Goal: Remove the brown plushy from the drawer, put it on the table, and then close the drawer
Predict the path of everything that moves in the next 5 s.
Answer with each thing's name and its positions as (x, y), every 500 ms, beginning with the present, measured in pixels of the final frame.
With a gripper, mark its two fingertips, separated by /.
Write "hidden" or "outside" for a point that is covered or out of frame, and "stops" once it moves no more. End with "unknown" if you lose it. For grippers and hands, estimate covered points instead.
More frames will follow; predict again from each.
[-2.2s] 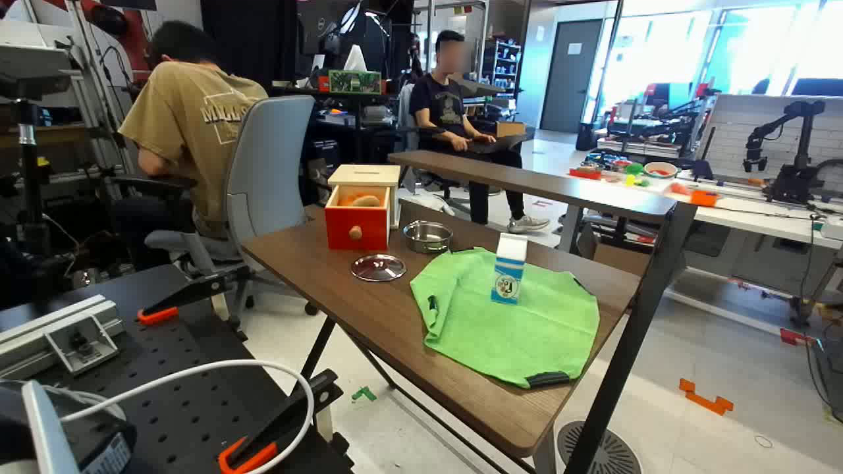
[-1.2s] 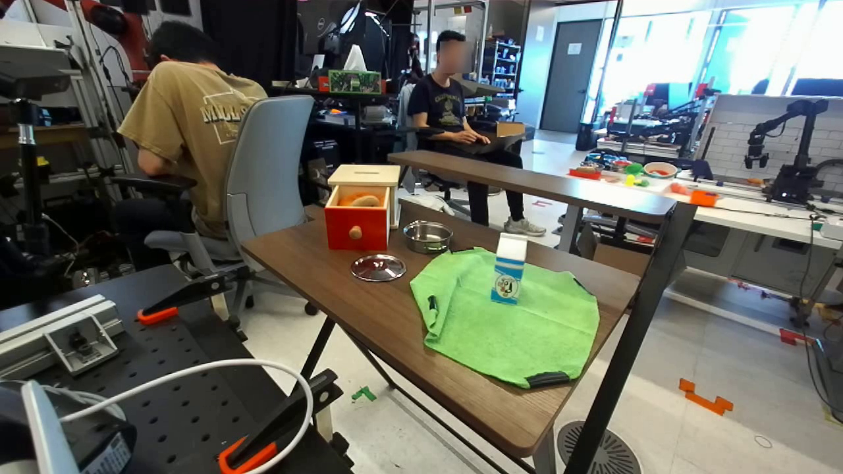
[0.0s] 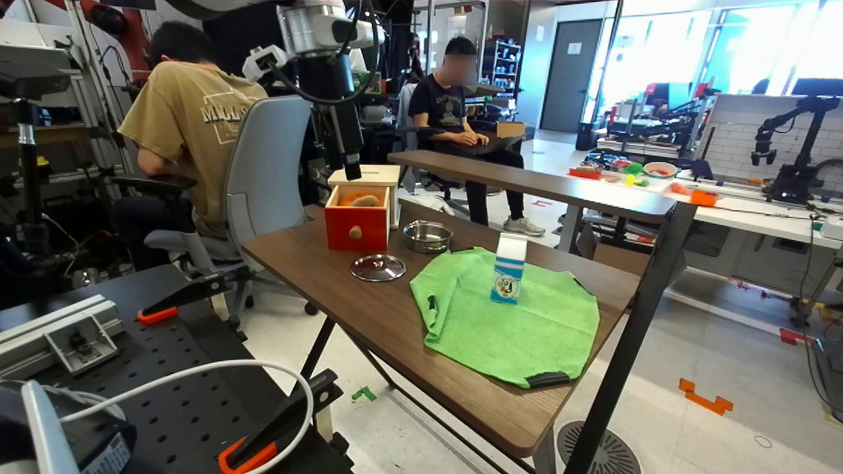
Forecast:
brown cookie plushy: (365, 204) (365, 204) (365, 204) (365, 204) (365, 203) (364, 200) (364, 192) (364, 187) (354, 219) (354, 273) (378, 288)
gripper: (354, 178)/(338, 170) (370, 188)/(355, 178) (367, 195)/(355, 183) (372, 201)/(360, 189) (373, 206)/(366, 199) (367, 204)/(366, 203) (368, 191)/(367, 190) (373, 184)/(372, 183) (360, 224)/(359, 223) (354, 284)/(354, 284) (384, 299)/(384, 299)

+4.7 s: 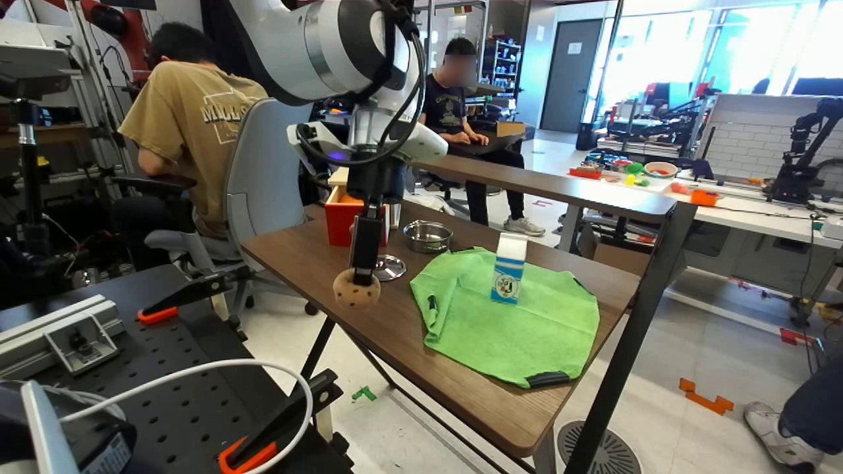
brown cookie plushy: (357, 288) (388, 288) (392, 290) stops
gripper: (361, 296)/(361, 295) (394, 296)/(394, 295) (398, 267)/(400, 262) (370, 222)/(375, 212) (344, 219)/(331, 209) (362, 220)/(329, 214) (379, 212)/(341, 207) (378, 218)/(337, 213) (369, 225)/(327, 219) (370, 226)/(329, 219) (374, 220)/(335, 213)

